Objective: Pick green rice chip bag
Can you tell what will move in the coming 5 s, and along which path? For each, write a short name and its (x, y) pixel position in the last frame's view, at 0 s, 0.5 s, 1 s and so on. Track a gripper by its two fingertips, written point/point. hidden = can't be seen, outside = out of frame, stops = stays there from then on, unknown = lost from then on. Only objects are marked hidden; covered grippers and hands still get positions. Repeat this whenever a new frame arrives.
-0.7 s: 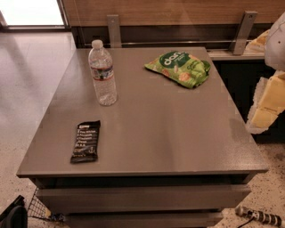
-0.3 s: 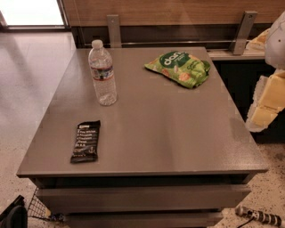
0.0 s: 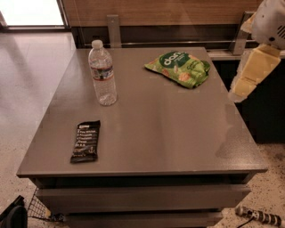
robot gripper: (234, 100)/(232, 88) (192, 73)/(193, 63) (176, 63)/(178, 54) (173, 63)/(175, 54) (169, 64)/(171, 55) (166, 66)/(169, 58) (169, 73)/(172, 63) (172, 77)/(174, 67) (173, 75)/(175, 68) stops

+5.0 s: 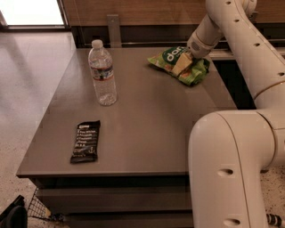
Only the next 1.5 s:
green rice chip bag: (181, 65) (187, 50) (192, 39) (195, 33)
robot gripper: (174, 74)/(175, 69) (180, 61)/(181, 55) (185, 51)/(186, 45) (188, 46)/(189, 40)

